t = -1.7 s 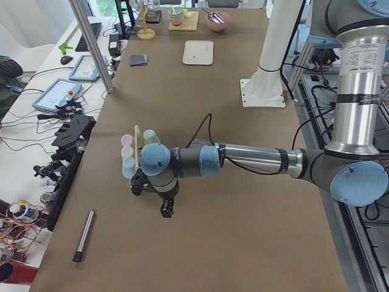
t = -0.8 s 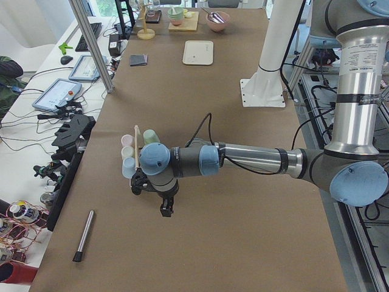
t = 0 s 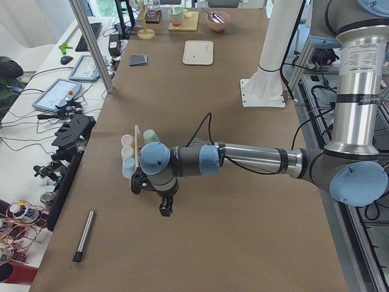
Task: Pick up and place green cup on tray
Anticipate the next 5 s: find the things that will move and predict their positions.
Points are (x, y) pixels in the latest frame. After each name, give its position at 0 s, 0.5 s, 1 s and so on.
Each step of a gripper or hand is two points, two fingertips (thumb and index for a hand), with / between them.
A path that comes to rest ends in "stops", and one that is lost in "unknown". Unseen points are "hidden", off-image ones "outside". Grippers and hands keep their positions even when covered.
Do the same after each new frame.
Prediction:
robot's left gripper: (170, 210)/(175, 188) (162, 208)/(170, 187) (150, 201)/(162, 182) (145, 192)/(160, 175) (140, 184)/(155, 168) (134, 166)/(151, 154) (135, 151)/(153, 143) (136, 138)/(154, 136) (134, 131)/(152, 137) (136, 117)/(152, 128) (141, 114)/(153, 127)
robot's right gripper: (196, 3)/outside (196, 3)/outside (195, 3)/outside (194, 6)/(193, 1) (194, 11)/(192, 6) (194, 16)/(194, 11) (193, 22)/(193, 18) (190, 31)/(191, 26) (189, 37)/(191, 32) (192, 40)/(194, 35) (193, 42)/(195, 38)

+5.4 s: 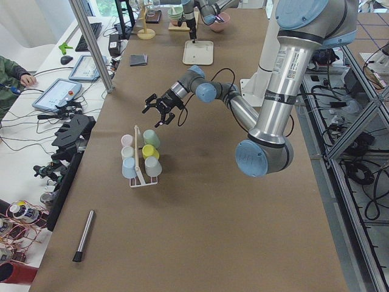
cream rectangular tray: (198, 52) (198, 52) (198, 52) (196, 50) (197, 52) (195, 56) (188, 68) (191, 76) (193, 85) (194, 89) (193, 89)
robot's left gripper: (146, 115)/(156, 127) (151, 122)/(159, 133) (153, 132)/(160, 143) (152, 133)/(158, 144) (150, 131)/(155, 142) (149, 134)/(153, 145) (148, 136)/(152, 148) (148, 138)/(152, 150) (147, 138)/(151, 148) stops
robot's right gripper: (195, 44)/(196, 39) (197, 43)/(198, 40) (198, 43)/(198, 41) (198, 42)/(198, 42) (198, 42)/(198, 42) (193, 41)/(193, 41) (187, 52)/(187, 52) (185, 66)/(185, 66) (188, 72)/(188, 72) (192, 73)/(192, 73) (192, 73)/(192, 73)

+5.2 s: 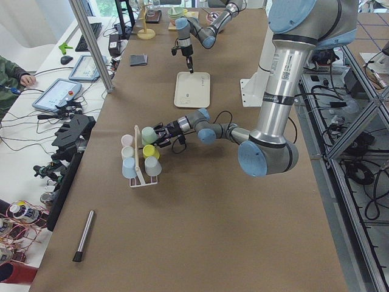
pale green cup: (150, 136) (148, 134) (147, 133) (146, 130) (146, 123) (145, 115) (145, 106) (148, 99) (153, 92) (159, 86) (166, 84)
bystander's hand: (22, 82)/(26, 85) (22, 82)/(26, 85) (22, 82)/(26, 85) (10, 72)/(9, 75) outside outside outside outside outside outside outside
robot's left gripper: (146, 135)/(148, 144) (145, 132)/(147, 142) (144, 134)/(147, 143) (143, 131)/(146, 141) (143, 125)/(145, 135) (142, 116)/(144, 126) (142, 104)/(143, 114) (145, 91)/(146, 102) (150, 86)/(152, 98) (157, 79)/(161, 89) (161, 74)/(168, 81)
robot's right gripper: (191, 73)/(191, 73) (191, 74)/(191, 73) (191, 74)/(192, 73) (189, 72)/(190, 69) (179, 61)/(181, 56) (177, 37)/(179, 30) (185, 16)/(186, 11) (192, 6)/(192, 1) (195, 5)/outside (196, 5)/outside (197, 3)/outside

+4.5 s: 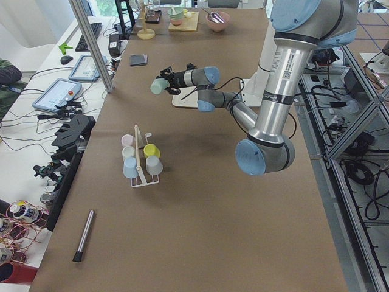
pale green cup: (159, 86) (166, 84) (172, 82) (176, 82) (179, 81) (181, 80) (182, 79) (183, 79) (185, 79) (187, 81) (188, 83)
bystander's hand: outside outside outside (4, 71)/(7, 75) (11, 74)/(14, 77) (19, 77)/(23, 79) (25, 79)/(29, 80) stops
robot's left gripper: (157, 79)/(161, 89) (162, 74)/(168, 81) (169, 77)/(176, 80) (172, 77)/(179, 76) (173, 76)/(180, 73) (174, 76)/(181, 73) (175, 76)/(182, 73) (175, 75)/(183, 72) (178, 74)/(185, 71) (181, 76)/(189, 73) (182, 77)/(190, 74)

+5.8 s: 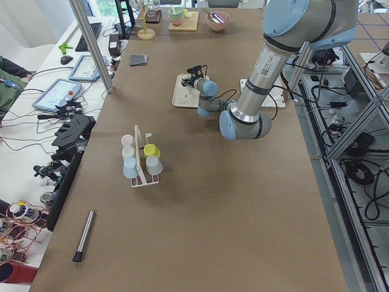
robot's left gripper: (183, 80)/(191, 77) (182, 83)/(193, 78) (182, 83)/(194, 79) (183, 80)/(195, 75) (178, 75)/(190, 70) (166, 79)/(178, 75) (156, 92)/(166, 90) (145, 96)/(157, 96) (135, 107)/(148, 103) (134, 126)/(146, 116) (136, 159)/(145, 143)

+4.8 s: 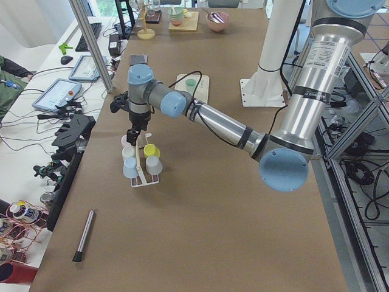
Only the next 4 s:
robot's left gripper: (134, 142)/(145, 129) (145, 180)/(152, 161) (166, 201)/(170, 181) (178, 214)/(182, 192) (188, 222)/(189, 199) (190, 223)/(191, 200) (192, 226)/(193, 203) stops

